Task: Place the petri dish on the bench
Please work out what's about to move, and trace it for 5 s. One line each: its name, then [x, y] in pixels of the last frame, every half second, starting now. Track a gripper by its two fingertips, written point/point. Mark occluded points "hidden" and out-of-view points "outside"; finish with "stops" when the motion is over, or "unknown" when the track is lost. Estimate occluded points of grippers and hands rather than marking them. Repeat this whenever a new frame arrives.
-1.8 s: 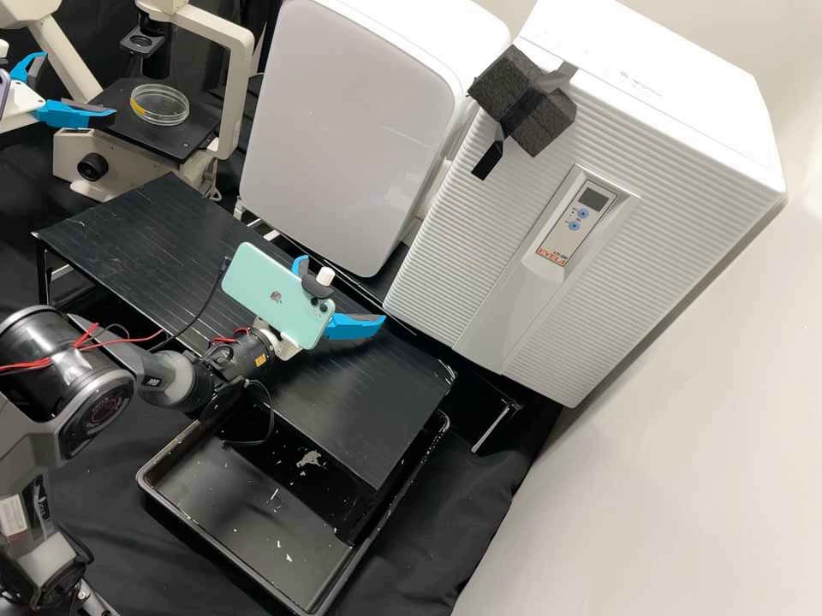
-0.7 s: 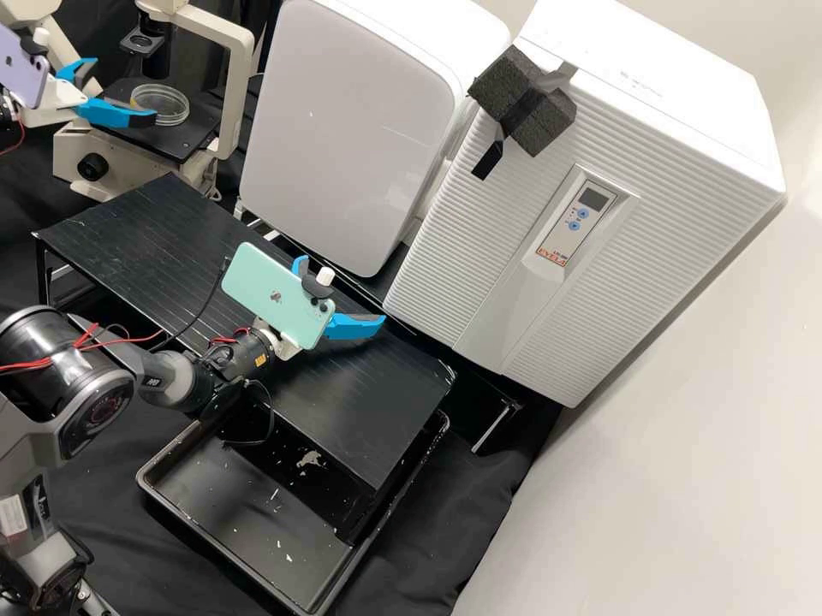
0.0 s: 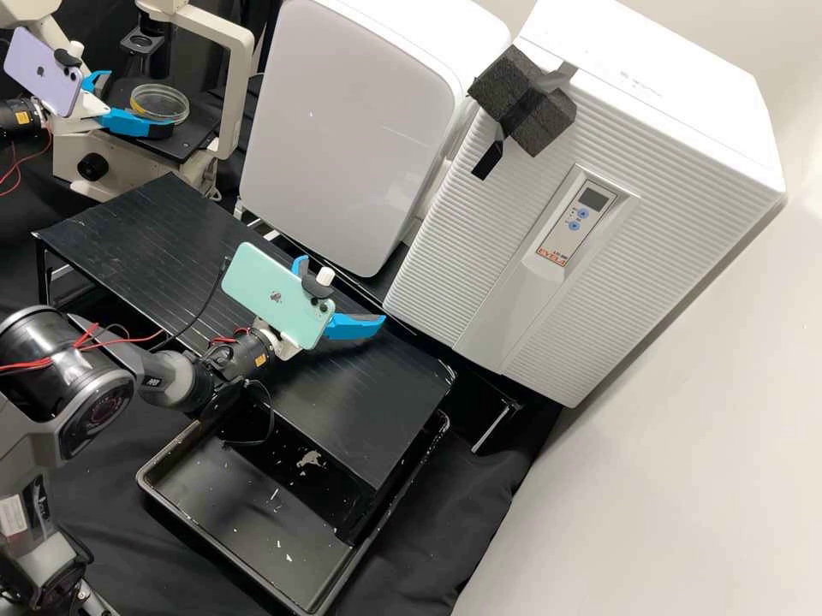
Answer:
clear petri dish: [159, 104] [159, 104] [159, 102] [158, 100] [160, 101] [163, 101] [164, 114] [164, 121] stops
left gripper: [175, 122]/[112, 72] [179, 122]/[114, 71] [175, 117]/[119, 72] [172, 112]/[123, 73] [173, 112]/[136, 80] [175, 112]/[140, 81] [175, 126]/[142, 92] [174, 133]/[143, 98] [178, 140]/[143, 98] [183, 147]/[141, 96] [186, 152]/[139, 93]

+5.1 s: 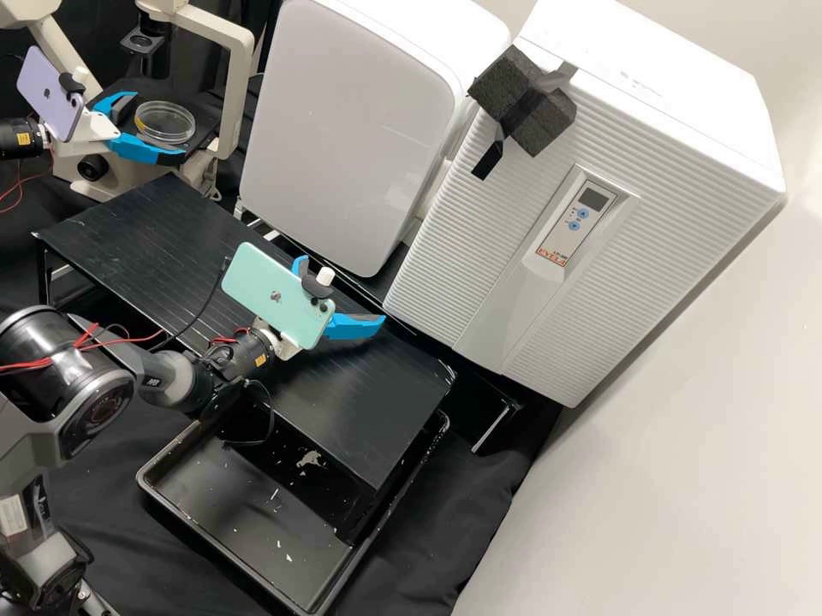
left gripper: [186, 153]/[139, 92] [187, 152]/[140, 92] [188, 152]/[143, 94] [187, 146]/[145, 94] [183, 136]/[142, 92] [184, 139]/[141, 91] [186, 141]/[141, 90] [186, 136]/[140, 89] [182, 128]/[141, 89] [177, 123]/[142, 90] [172, 129]/[138, 96]

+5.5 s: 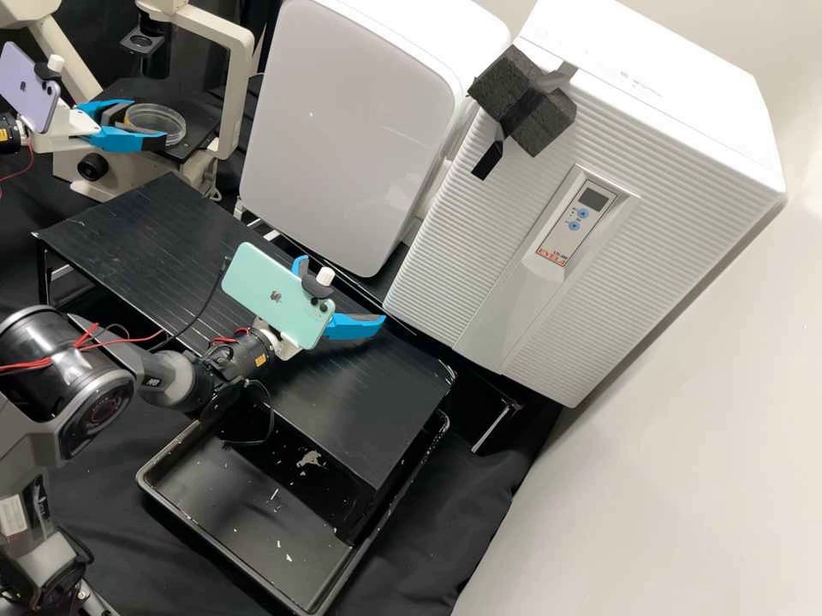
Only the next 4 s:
clear petri dish: [154, 126] [164, 144] [174, 162] [188, 189] [208, 228] [228, 268] [237, 284] stops
left gripper: [167, 135]/[134, 101] [173, 156]/[146, 118] [179, 177]/[159, 134] [189, 205]/[177, 159] [205, 244]/[203, 199] [221, 283]/[229, 238] [230, 299]/[240, 255] [228, 300]/[242, 253] [203, 295]/[224, 234]

